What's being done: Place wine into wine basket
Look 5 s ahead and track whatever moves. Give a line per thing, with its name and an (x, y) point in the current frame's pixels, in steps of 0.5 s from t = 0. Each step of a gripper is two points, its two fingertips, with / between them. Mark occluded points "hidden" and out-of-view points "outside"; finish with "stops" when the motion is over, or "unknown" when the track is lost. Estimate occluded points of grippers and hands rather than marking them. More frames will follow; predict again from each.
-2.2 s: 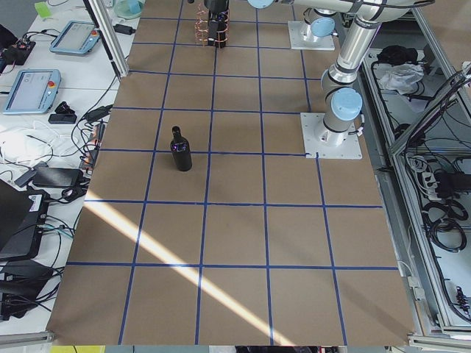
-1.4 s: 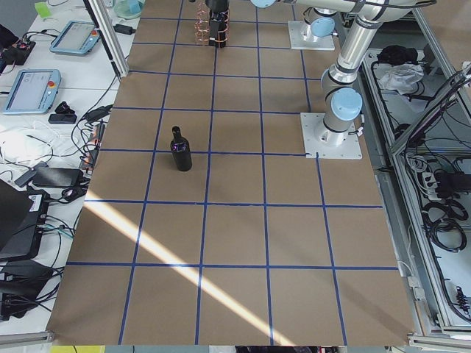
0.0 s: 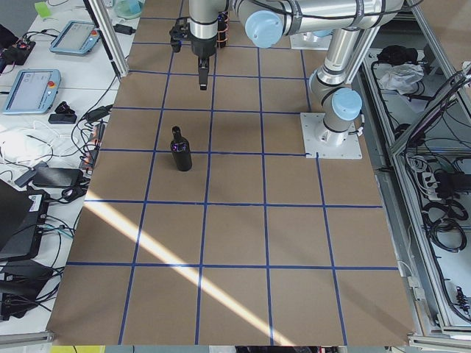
dark wine bottle: (181, 152) (181, 152) (181, 152) (181, 152) (181, 152) (181, 152) (180, 150) (180, 148) (182, 140) (185, 123) (192, 105)
robot's left gripper: (203, 91)/(204, 73) (184, 124)/(189, 106) (175, 144)/(181, 126) (171, 149)/(177, 131) (172, 147)/(178, 129) (174, 143)/(177, 135) (174, 140)/(176, 133) (174, 137)/(176, 130) (177, 127)/(179, 121) (181, 110)/(183, 104) (185, 92)/(186, 86)

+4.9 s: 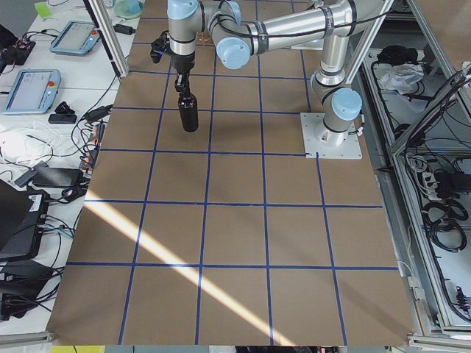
dark wine bottle: (188, 110) (204, 94) (220, 78) (234, 67) (238, 69) stops
robot's left gripper: (183, 96)/(185, 90) (195, 82)/(196, 76) (216, 64)/(216, 59) (234, 53)/(233, 49) (238, 56)/(237, 51) (238, 57)/(237, 53) (238, 57)/(237, 53) (236, 56)/(235, 46) (220, 46)/(217, 32) (215, 40)/(214, 25) (216, 44)/(218, 29)

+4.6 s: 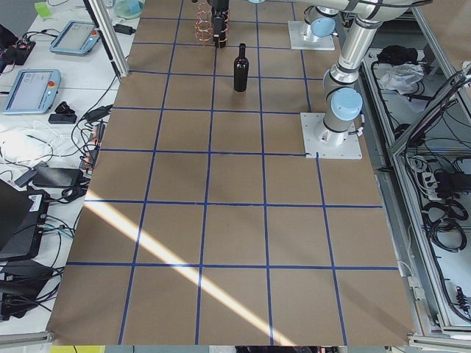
robot's left gripper: (216, 42)/(215, 26) (216, 44)/(218, 29) (219, 43)/(221, 28) (221, 43)/(223, 28) (222, 44)/(224, 29) (223, 44)/(225, 29) (224, 44)/(226, 29) stops
robot's right gripper: outside outside outside (243, 11)/outside (244, 15)/(242, 2) (246, 17)/(244, 5) (247, 18)/(245, 6) stops

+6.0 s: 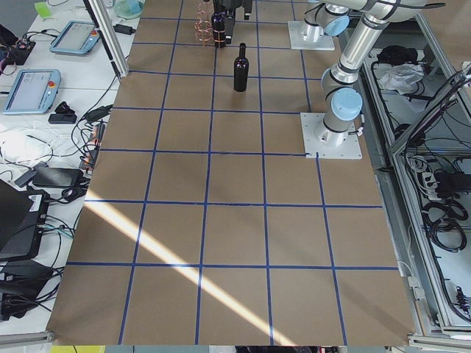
robot's right gripper: (247, 21)/(245, 9) (245, 25)/(245, 13) (244, 33)/(245, 21) (241, 45)/(243, 33) (239, 50)/(240, 38) (241, 56)/(242, 44) (243, 58)/(243, 48) (243, 57)/(243, 49) (244, 58)/(244, 50) stops

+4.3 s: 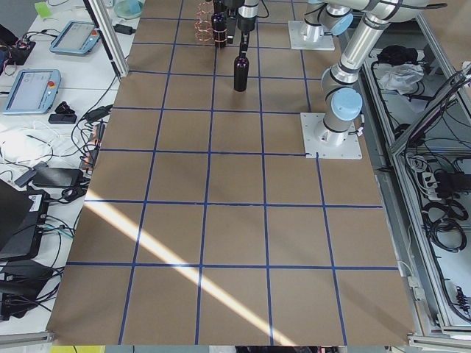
dark wine bottle: (241, 71) (242, 70) (243, 67) (241, 64) (239, 52) hidden hidden hidden hidden hidden hidden
robot's right gripper: (244, 57)/(244, 51) (246, 55)/(246, 51) (246, 54)/(246, 49) (244, 50)/(245, 46) (243, 40)/(243, 36) (237, 10)/(237, 6) outside outside outside stops

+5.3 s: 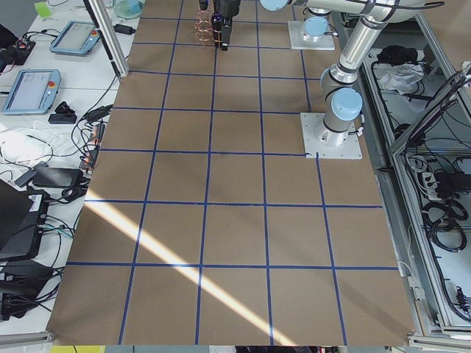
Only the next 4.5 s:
robot's left gripper: (225, 51)/(226, 36) (222, 49)/(223, 34) (221, 51)/(222, 36) (218, 43)/(218, 26) (210, 48)/(212, 32) (203, 52)/(206, 37) (203, 59)/(206, 44) (206, 57)/(209, 42) (215, 64)/(218, 49) (215, 66)/(219, 51)

